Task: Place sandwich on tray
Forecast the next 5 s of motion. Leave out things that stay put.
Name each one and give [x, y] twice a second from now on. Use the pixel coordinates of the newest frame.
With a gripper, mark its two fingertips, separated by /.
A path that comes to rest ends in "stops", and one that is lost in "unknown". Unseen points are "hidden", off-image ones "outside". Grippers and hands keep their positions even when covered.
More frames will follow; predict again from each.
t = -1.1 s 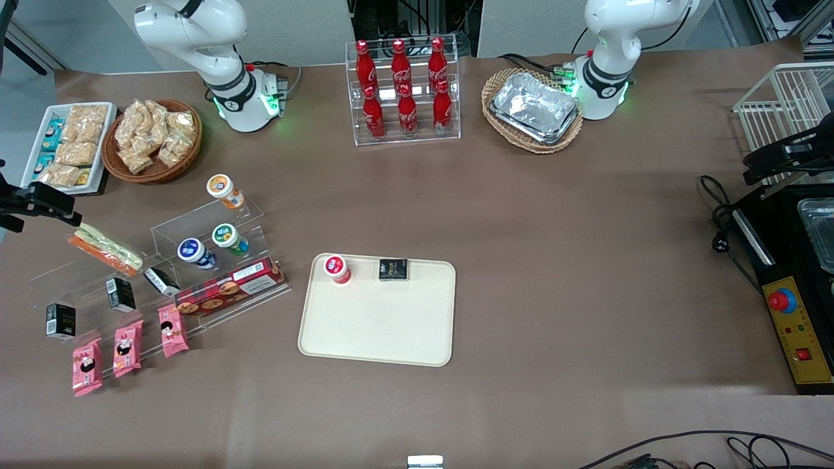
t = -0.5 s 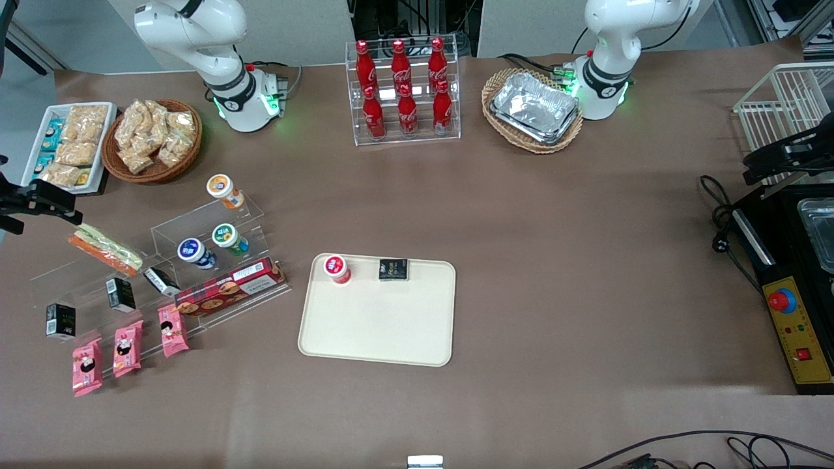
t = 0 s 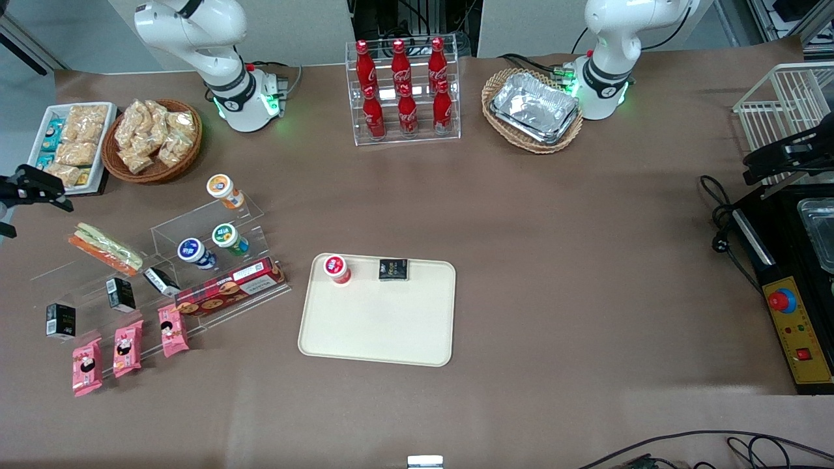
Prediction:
wrapped sandwich: [106, 249] [106, 249] [106, 249] [106, 249] [106, 249] [106, 249] [105, 250] [101, 256] [100, 265] [146, 272] [248, 295]
gripper: [19, 231]/[70, 208] [13, 227]/[57, 199] [33, 247]/[72, 217] [46, 257]/[82, 227] [63, 255]/[97, 225] [59, 255]/[92, 226] [68, 258]/[101, 231] [83, 253]/[98, 241] [87, 259]/[95, 253] [129, 265]/[137, 258] [229, 289]/[235, 282]

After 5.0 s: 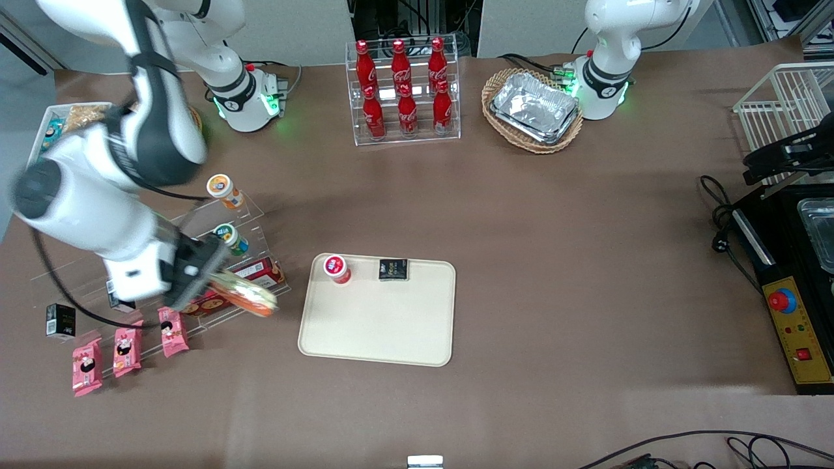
wrapped sandwich: [240, 292] [346, 328] [362, 332] [370, 334] stops
gripper: [222, 287]/[228, 279] [327, 324]/[331, 317] [355, 336]/[357, 328] [354, 335]/[356, 328] [355, 342]/[360, 317] [355, 346]/[364, 310] [353, 333]/[365, 294] [287, 296]/[314, 257] [188, 239]/[237, 216] [111, 223]/[162, 211] [109, 213]/[159, 212]

